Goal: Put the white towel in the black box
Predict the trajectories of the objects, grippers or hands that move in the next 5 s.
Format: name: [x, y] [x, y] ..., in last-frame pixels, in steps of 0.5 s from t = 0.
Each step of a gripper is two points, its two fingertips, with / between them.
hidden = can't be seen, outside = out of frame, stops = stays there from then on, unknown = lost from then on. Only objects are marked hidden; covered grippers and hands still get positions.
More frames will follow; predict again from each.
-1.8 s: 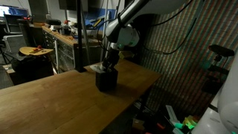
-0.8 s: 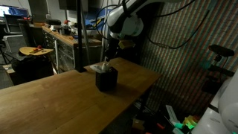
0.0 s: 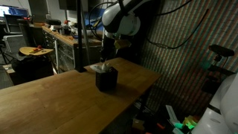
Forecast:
gripper: [103, 62]/[102, 62] [104, 64]/[104, 64] [107, 66]/[106, 66] [107, 68]/[107, 68] [106, 70]/[106, 70] [108, 75]/[107, 76] [108, 75]/[107, 75] [110, 67]/[109, 68] [109, 60]/[108, 61] [103, 60]/[101, 61] [98, 58]/[93, 61]

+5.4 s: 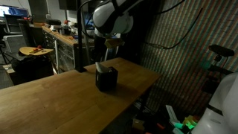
gripper: [98, 61]/[93, 63] [99, 62]/[94, 65] [99, 62]/[94, 64] [99, 63]/[95, 65] [98, 64]/[97, 65] [99, 64]/[99, 64] [102, 64]/[102, 64] [105, 68]/[104, 68] [108, 69]/[107, 69] [107, 65]/[103, 67] [104, 64]/[102, 65]

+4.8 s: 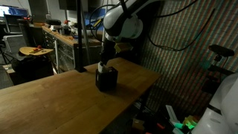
gripper: [105, 64]/[102, 65] [103, 64]/[102, 65] [104, 63]/[100, 65] [101, 63]/[98, 64] [101, 64]/[98, 65] [101, 65]/[101, 65] [104, 65]/[103, 65] [106, 68]/[106, 68] [108, 71]/[107, 72] [109, 71]/[109, 71] [110, 72]/[110, 72]

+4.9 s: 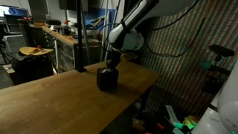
gripper: [111, 72]/[110, 72] [108, 73]/[108, 74] [107, 75]/[107, 75] [105, 75]/[105, 75] [108, 73]/[103, 76] [110, 70]/[103, 74] [107, 69]/[102, 73] [106, 67]/[101, 70] [102, 68]/[102, 68] stops

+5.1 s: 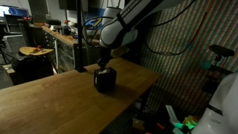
gripper: [103, 69]/[102, 69] [102, 69]/[102, 69] [104, 71]/[103, 71] [105, 73]/[104, 73] [104, 75]/[104, 75] [105, 75]/[105, 76] [105, 76]/[105, 76] [106, 75]/[106, 75] [108, 76]/[107, 76] [108, 77]/[108, 77] [109, 78]/[109, 78]

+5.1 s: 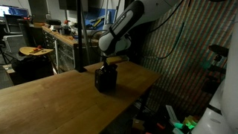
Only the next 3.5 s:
gripper: [109, 78]/[109, 78] [110, 77]/[108, 78] [111, 74]/[110, 75] [111, 73]/[111, 73] [112, 70]/[111, 71] [112, 67]/[111, 67] [113, 60]/[109, 61] [116, 57]/[105, 59]

